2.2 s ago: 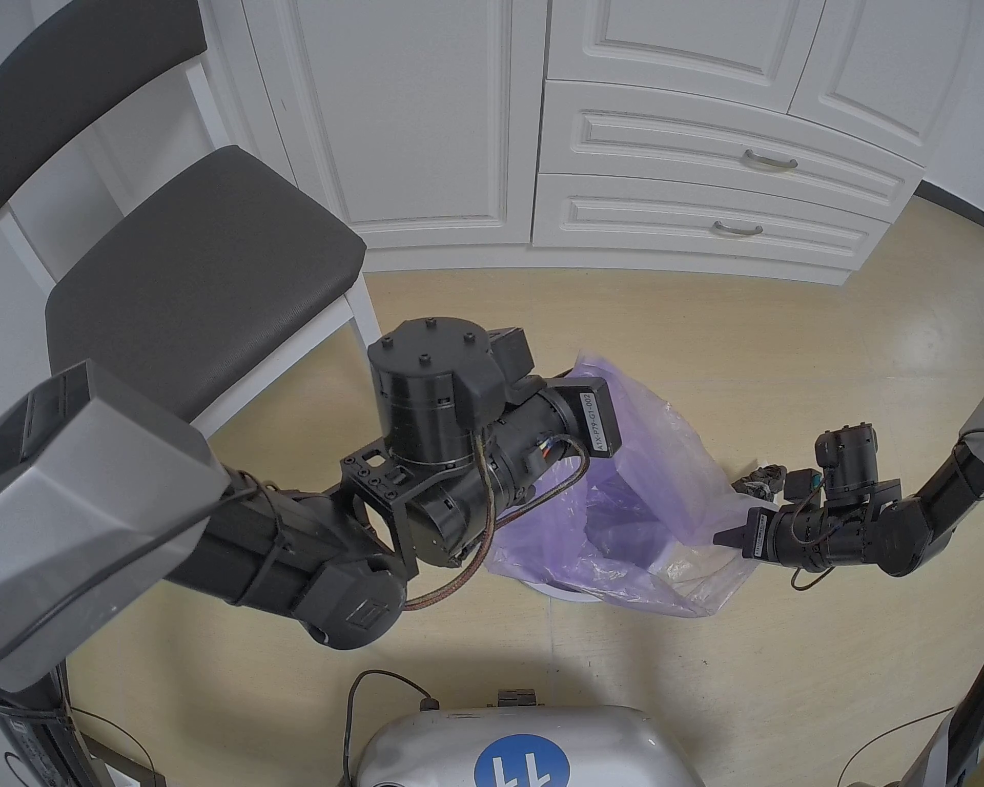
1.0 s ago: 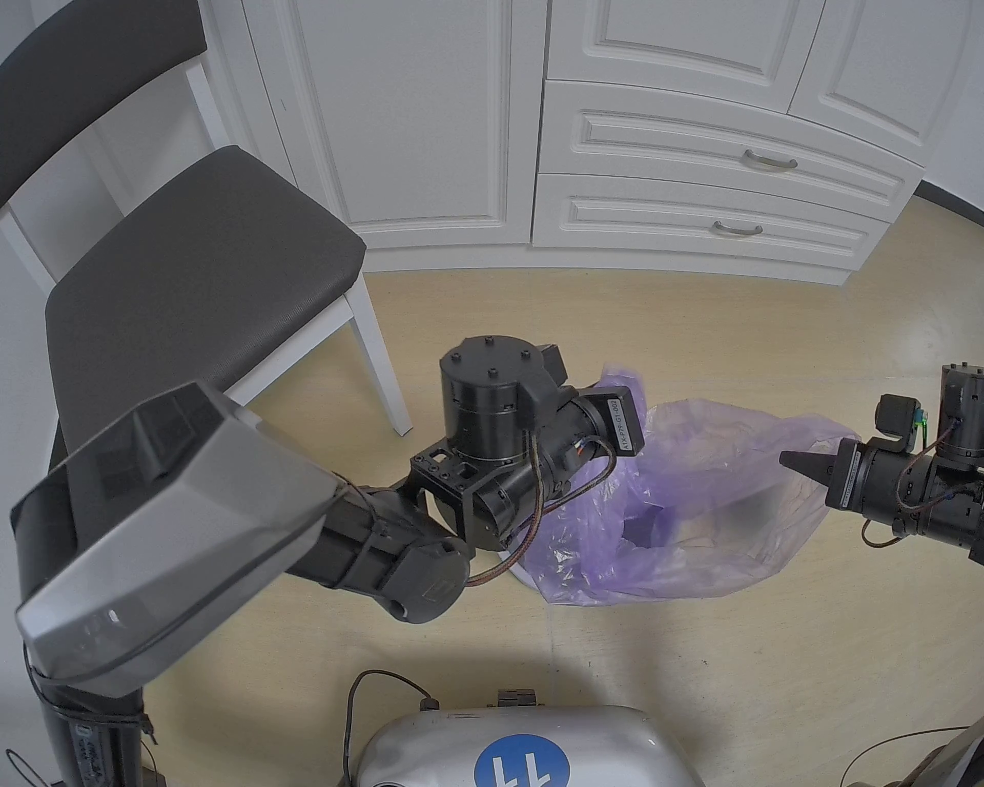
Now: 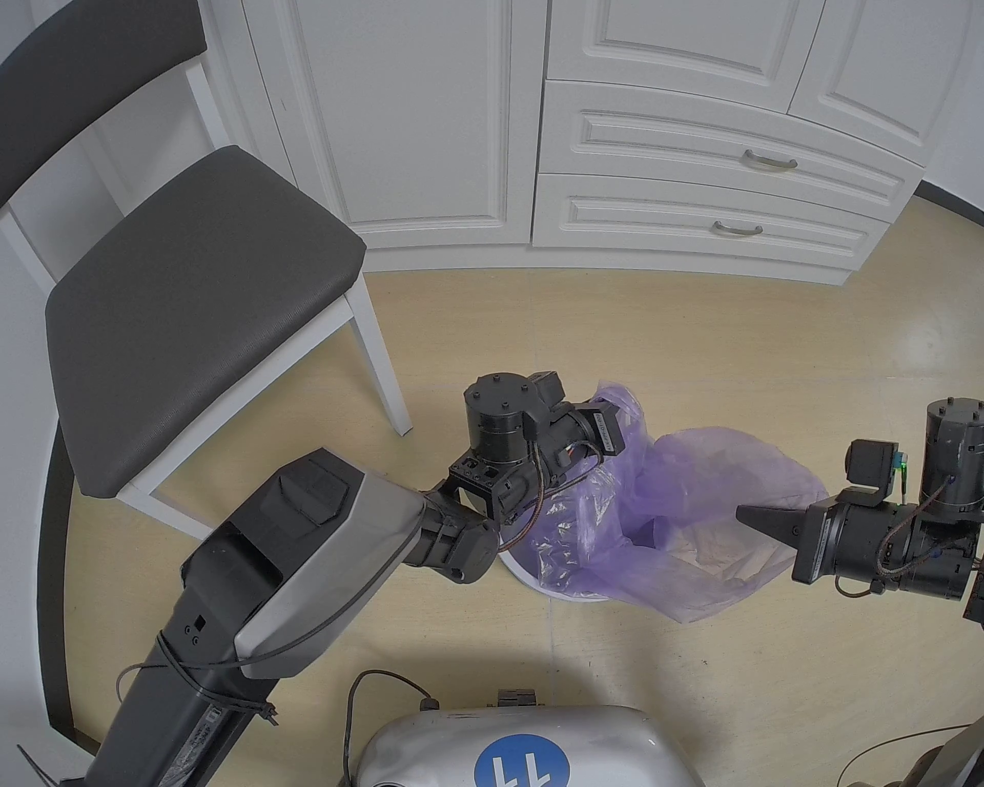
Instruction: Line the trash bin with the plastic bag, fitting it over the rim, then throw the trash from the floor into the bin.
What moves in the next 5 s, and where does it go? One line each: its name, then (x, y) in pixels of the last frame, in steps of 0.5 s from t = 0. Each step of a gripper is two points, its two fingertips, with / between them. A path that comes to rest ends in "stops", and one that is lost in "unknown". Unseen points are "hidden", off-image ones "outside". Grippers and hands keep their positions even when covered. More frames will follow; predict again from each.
purple plastic bag: (655, 510) (643, 515) (638, 526) (631, 521) (625, 516) (613, 516) (601, 513) (590, 511) (584, 510) (593, 518) (601, 541)
robot's left gripper: (619, 396)/(622, 396) (614, 411)/(618, 411) (586, 449)/(589, 449) (543, 444)/(548, 445) (512, 430)/(516, 430) (485, 433)/(490, 433) (470, 431)/(475, 430) (462, 444)/(467, 444) (447, 444)/(452, 445) (442, 470)/(447, 470) (434, 540)/(438, 542)
robot's right gripper: (741, 515)/(743, 514) (716, 520)/(719, 520) (705, 517)/(707, 517) (705, 518)/(707, 519) (709, 513)/(711, 513) (700, 520)/(703, 520) (687, 535)/(690, 535) (660, 515)/(664, 515) (672, 513)/(676, 513) (724, 528)/(728, 527) (751, 563)/(754, 561)

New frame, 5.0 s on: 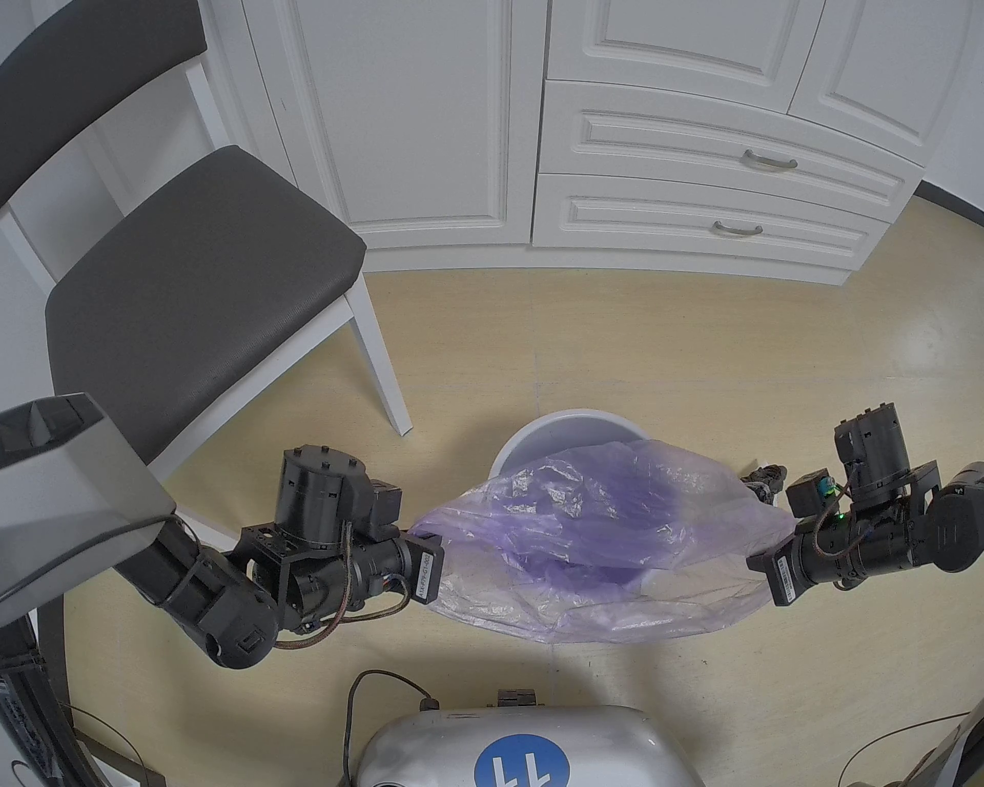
robot's left gripper: (434, 540)/(438, 542) (441, 565)/(444, 567) (451, 500)/(456, 501) (442, 526)/(447, 527) (430, 535)/(434, 535) (418, 516)/(422, 516) (424, 526)/(428, 526) (451, 534)/(455, 535) (449, 531)/(453, 532) stops
robot's right gripper: (751, 563)/(754, 561) (740, 586)/(743, 584) (695, 532)/(698, 532) (705, 542)/(708, 541) (711, 552)/(714, 552) (722, 547)/(725, 547) (725, 553)/(733, 552) (702, 583)/(758, 551) (727, 556)/(784, 519) (743, 530)/(802, 490) (740, 546)/(800, 482)

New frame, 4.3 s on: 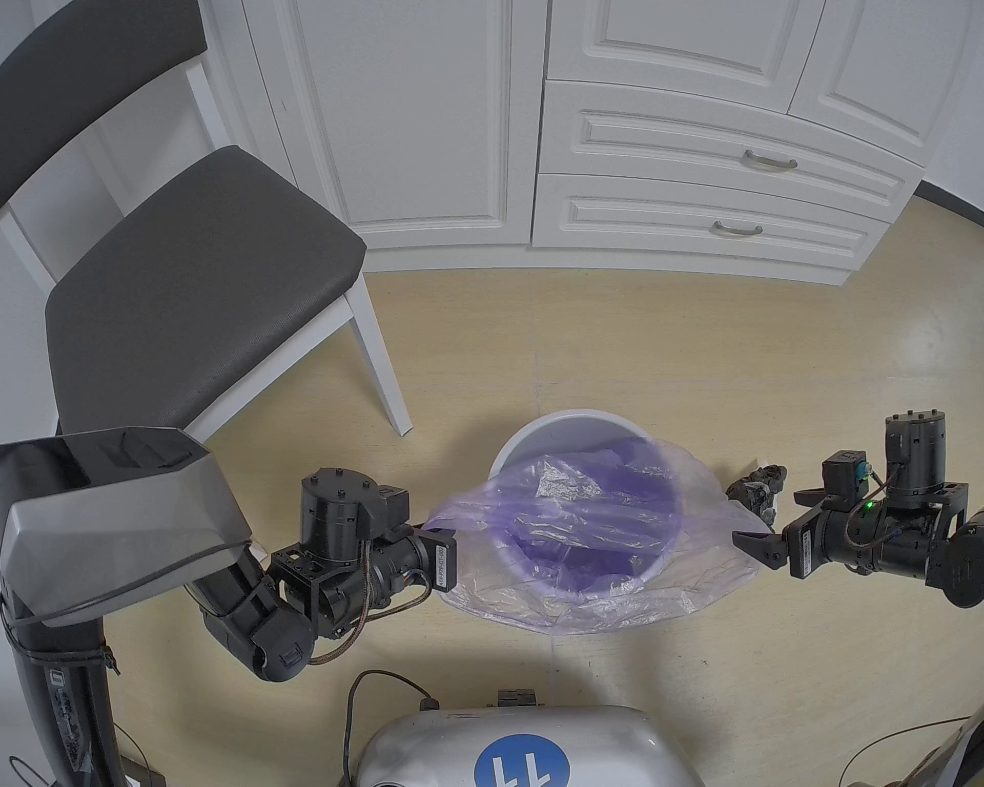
purple plastic bag: (593, 538) (593, 537) (592, 537) (591, 536) (589, 536) (589, 536) (589, 536) (587, 529) (581, 516) (577, 502) (576, 492)
robot's left gripper: (449, 529)/(453, 530) (448, 526)/(452, 527) (446, 521)/(450, 522) (444, 520)/(448, 521) (442, 519)/(446, 520) (443, 517)/(447, 518) (443, 523)/(451, 525) (428, 518)/(499, 543) (425, 489)/(492, 516) stops
robot's right gripper: (737, 537)/(795, 499) (749, 537)/(809, 484) (716, 547)/(775, 467) (686, 583)/(717, 495) (641, 556)/(671, 478) (633, 515)/(635, 509) (639, 483)/(641, 479) (622, 461)/(625, 459) (604, 408)/(607, 408) (611, 359)/(614, 360) (589, 353)/(633, 360)

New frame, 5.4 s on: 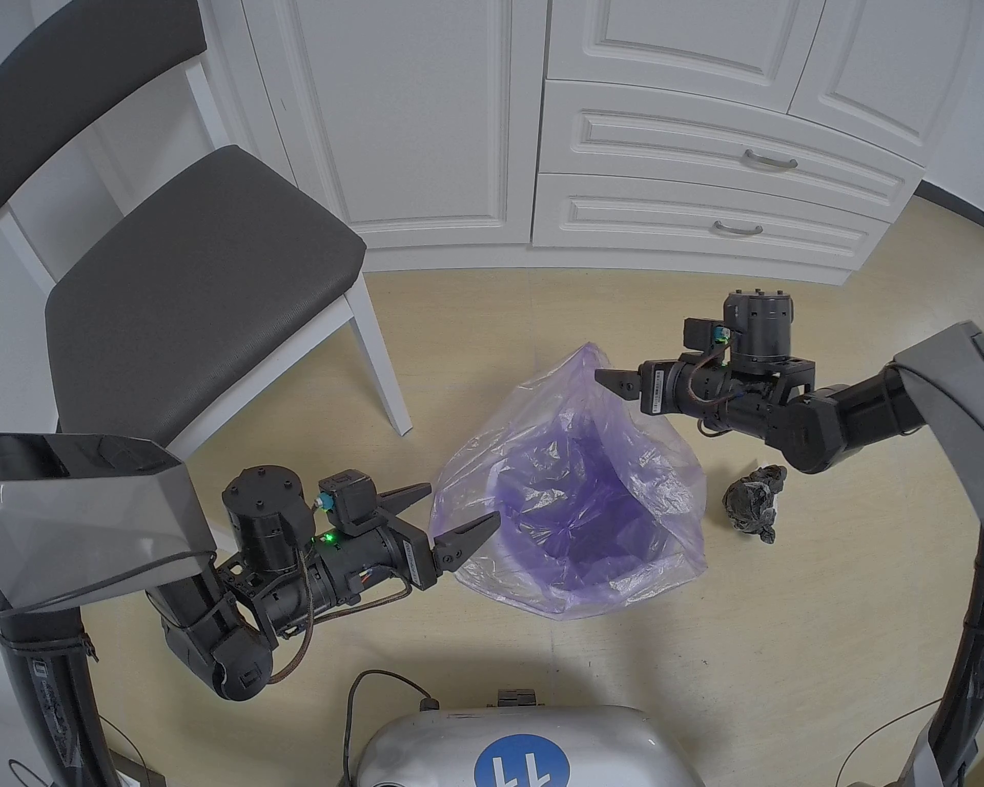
robot's left gripper: (430, 493)/(496, 521) (431, 489)/(499, 517) (422, 471)/(500, 486) (428, 466)/(512, 479) (425, 459)/(514, 476) (428, 464)/(516, 481) (422, 462)/(509, 478) (422, 461)/(509, 477) (439, 481)/(525, 501) (436, 485)/(519, 507) (413, 458)/(491, 464)
robot's right gripper: (599, 377)/(660, 371) (644, 400)/(710, 392) (662, 414)/(732, 404) (659, 447)/(734, 428) (639, 501)/(720, 466) (655, 510)/(731, 477) (705, 492)/(773, 468) (695, 480)/(765, 455) (661, 513)/(736, 477) (664, 514)/(738, 483) (687, 448)/(757, 436)

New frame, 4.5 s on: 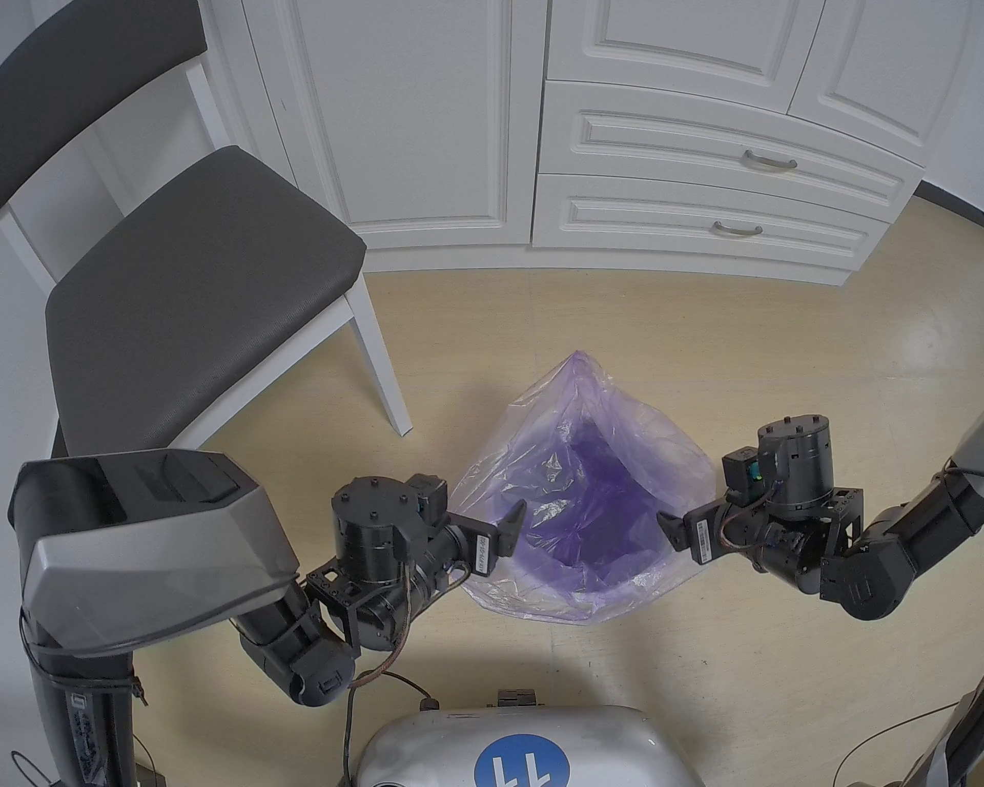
purple plastic bag: (578, 500) (581, 492) (585, 485) (587, 481) (586, 486) (585, 491) (581, 500) (576, 511) (575, 524) stops
robot's left gripper: (436, 485)/(519, 507) (413, 458)/(491, 464) (433, 470)/(512, 479) (427, 432)/(503, 437) (418, 431)/(486, 430) (418, 434)/(483, 432) (400, 450)/(465, 447) (381, 471)/(450, 472) (384, 527)/(452, 535) (378, 524)/(447, 531) (352, 478)/(430, 491)
robot's right gripper: (664, 514)/(738, 483) (687, 448)/(757, 436) (687, 419)/(754, 420) (689, 427)/(755, 427) (694, 449)/(757, 448) (692, 459)/(754, 459) (705, 477)/(765, 473) (705, 537)/(766, 507) (699, 597)/(755, 555) (684, 611)/(739, 567) (620, 678)/(675, 620)

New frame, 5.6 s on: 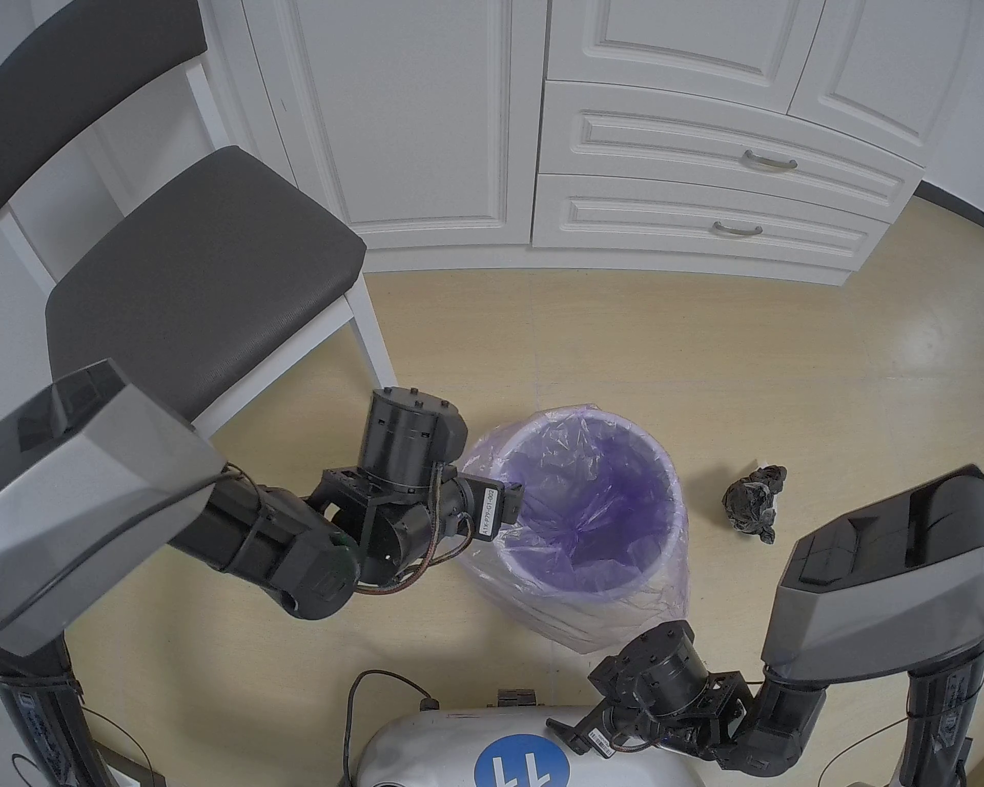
white trash bin: (583, 506) (583, 506) (583, 506) (583, 506) (583, 506) (591, 509) (601, 518) (594, 519) (592, 503) stops
robot's left gripper: (432, 473)/(518, 493) (415, 500)/(498, 523) (397, 540)/(475, 564) (393, 545)/(465, 560) (373, 547)/(446, 557) (373, 527)/(452, 537) (385, 513)/(467, 523) (383, 505)/(467, 515) (381, 497)/(465, 506) stops
robot's right gripper: (554, 723)/(612, 665) (582, 695)/(647, 621) (619, 605)/(695, 542) (577, 582)/(654, 536) (543, 556)/(615, 525) (575, 560)/(579, 559) (563, 579)/(567, 578) (551, 599)/(555, 598) (571, 562)/(574, 560) (577, 548)/(581, 546) (540, 580)/(609, 549)

